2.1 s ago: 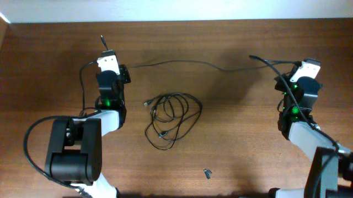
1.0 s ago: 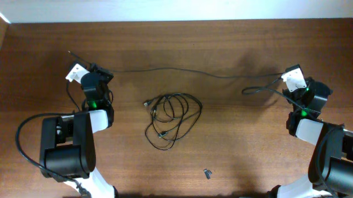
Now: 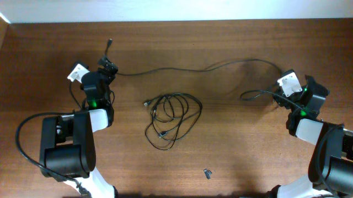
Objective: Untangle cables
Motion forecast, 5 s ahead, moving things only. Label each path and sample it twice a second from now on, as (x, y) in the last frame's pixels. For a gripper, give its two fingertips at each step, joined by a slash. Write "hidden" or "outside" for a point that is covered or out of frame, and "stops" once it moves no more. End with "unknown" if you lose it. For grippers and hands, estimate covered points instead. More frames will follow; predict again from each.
thin black USB cable: (171, 117) (171, 117) (171, 117) (171, 117) (171, 117) (171, 117) (171, 117) (171, 117) (168, 115) (154, 109) (138, 102)
shorter black USB cable: (174, 115) (174, 115) (174, 115) (174, 115) (174, 115) (174, 115) (174, 115) (174, 115) (173, 114) (160, 114) (158, 114)
robot's left gripper: (93, 73)/(106, 57) (80, 80)/(93, 60) (83, 91)/(100, 72) (112, 93)/(136, 93) (127, 96)/(150, 109) (136, 101)/(155, 115) (136, 90)/(154, 107) (146, 96)/(160, 113) (152, 102)/(152, 102) (131, 80)/(131, 80) (101, 74)/(101, 74)
robot's right gripper: (280, 87)/(305, 76) (282, 84)/(307, 73) (287, 64)/(320, 58) (232, 90)/(251, 78) (225, 83)/(242, 85) (226, 84)/(243, 87) stops

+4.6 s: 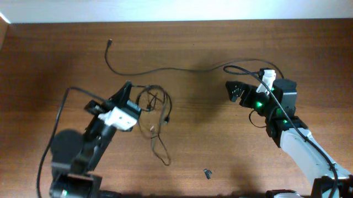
thin black USB cable: (151, 108) (135, 100) (124, 99) (124, 98) (125, 86) (125, 76) (116, 72) (111, 70) (120, 76) (129, 83) (138, 90)
robot's left gripper: (127, 83)/(127, 83) (98, 73)/(98, 73) (78, 74)/(78, 74) (59, 77)/(59, 77) (83, 42)/(83, 42) (83, 38)/(83, 38) (62, 39)/(62, 39) (68, 35)/(68, 35) (79, 36)/(79, 36) (101, 44)/(101, 44) (100, 50)/(100, 50)
robot's right gripper: (227, 83)/(245, 87) (227, 83)/(245, 87) (213, 86)/(224, 78) (182, 118)/(189, 93) (163, 139)/(167, 111) (156, 115)/(172, 95) (154, 114)/(169, 93) (146, 129)/(155, 103) (142, 130)/(154, 104) (146, 121)/(161, 99) (160, 101)/(181, 85)

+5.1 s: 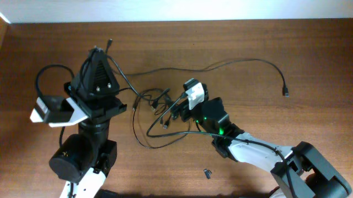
thin black USB cable: (140, 91) (139, 96) (137, 100) (134, 99) (127, 83) (133, 78) (148, 81) (159, 80) (165, 81) stops
robot's left gripper: (99, 52)/(99, 52) (96, 55)/(96, 55) (106, 52)/(106, 52) (103, 37)/(103, 37) (87, 34)/(87, 34) (100, 32)/(100, 32) (119, 39)/(119, 39) (131, 49)/(131, 49) (128, 50)/(128, 50) (119, 51)/(119, 51) (127, 42)/(127, 42)
robot's right gripper: (165, 97)/(187, 82) (182, 86)/(202, 77) (181, 86)/(202, 76) (175, 91)/(195, 77) (164, 106)/(177, 84) (156, 121)/(165, 96) (149, 123)/(163, 100) (188, 82)/(214, 74) (208, 78)/(229, 74) (212, 80)/(232, 77) (222, 79)/(222, 79)

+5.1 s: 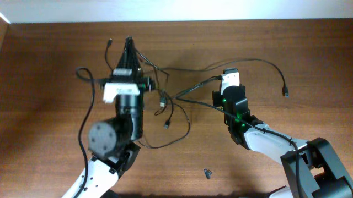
thin black USB cable: (165, 83) (164, 62) (168, 64) (165, 63) (153, 68) (151, 68) (162, 68) (172, 71) (180, 75) (190, 76) (190, 76)
robot's left gripper: (130, 41)/(130, 41) (93, 46)/(93, 46) (84, 51)/(105, 49) (62, 57)/(91, 52) (40, 64)/(72, 55) (22, 71)/(54, 60) (22, 70)/(55, 60) (60, 67)/(90, 67) (75, 71)/(102, 73) (87, 77)/(113, 81) (88, 78)/(113, 81)
robot's right gripper: (222, 79)/(222, 79) (252, 72)/(252, 72) (270, 72)/(270, 72) (273, 72)/(273, 72) (273, 71)/(273, 72) (272, 71)/(272, 71) (279, 71)/(279, 71) (288, 67)/(288, 67) (295, 70)/(295, 70) (288, 76)/(293, 78) (277, 77)/(302, 84)

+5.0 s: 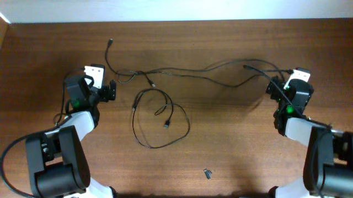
shorter black USB cable: (159, 114) (159, 114) (159, 114) (159, 114) (159, 114) (159, 114) (159, 114) (161, 114) (172, 109) (188, 102) (211, 109)
robot's left gripper: (88, 78)/(113, 81) (91, 79)/(118, 81) (98, 85)/(123, 88) stops
robot's right gripper: (277, 77)/(302, 84) (245, 81)/(266, 77) (190, 108)/(208, 95) (178, 120)/(193, 101) (177, 116)/(192, 97) (175, 121)/(180, 96) (159, 121)/(158, 96) (170, 101)/(170, 101) (179, 71)/(179, 71) (244, 63)/(245, 63) (279, 83)/(279, 83)

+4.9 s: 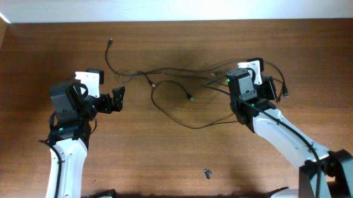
shorter black USB cable: (207, 107) (227, 118) (225, 118) (222, 119) (222, 119) (222, 119) (222, 119) (222, 119) (219, 121) (209, 127) (203, 130)
robot's left gripper: (98, 85)/(123, 88) (98, 85)/(123, 88) (98, 85)/(123, 88) (98, 85)/(123, 88) (142, 92)/(162, 108) (161, 85)/(177, 102) (164, 83)/(181, 99) (164, 89)/(176, 97) (168, 101)/(168, 101) (142, 111)/(142, 111) (128, 138)/(128, 138)
robot's right gripper: (270, 78)/(270, 78) (320, 110)/(320, 110) (266, 105)/(291, 115) (263, 101)/(287, 112) (275, 94)/(303, 104) (273, 97)/(300, 106) (271, 99)/(298, 108) stops

